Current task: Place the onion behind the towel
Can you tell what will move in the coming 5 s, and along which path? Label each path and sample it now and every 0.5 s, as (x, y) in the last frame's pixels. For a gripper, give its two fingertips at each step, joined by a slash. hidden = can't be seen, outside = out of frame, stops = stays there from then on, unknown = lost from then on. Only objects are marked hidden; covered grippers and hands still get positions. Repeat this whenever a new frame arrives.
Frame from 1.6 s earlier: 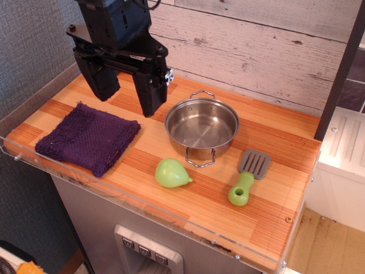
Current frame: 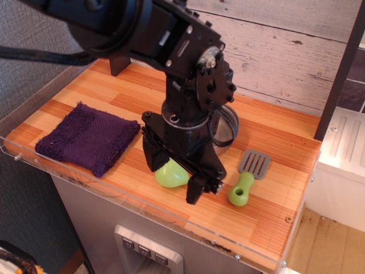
green toy onion: (172, 174) (172, 174) (172, 174) (169, 165) (166, 151) (142, 90) (132, 77) (130, 83) (133, 91) (136, 92) (138, 92)
black robot gripper: (155, 171)/(191, 203) (153, 169)/(189, 198) (152, 168)/(186, 192) (150, 167)/(183, 189) (150, 155)/(181, 173) (128, 98)/(158, 110) (119, 86)/(145, 94) (115, 90)/(141, 99) (112, 96)/(144, 104) (109, 72)/(147, 82) (107, 58)/(148, 69)

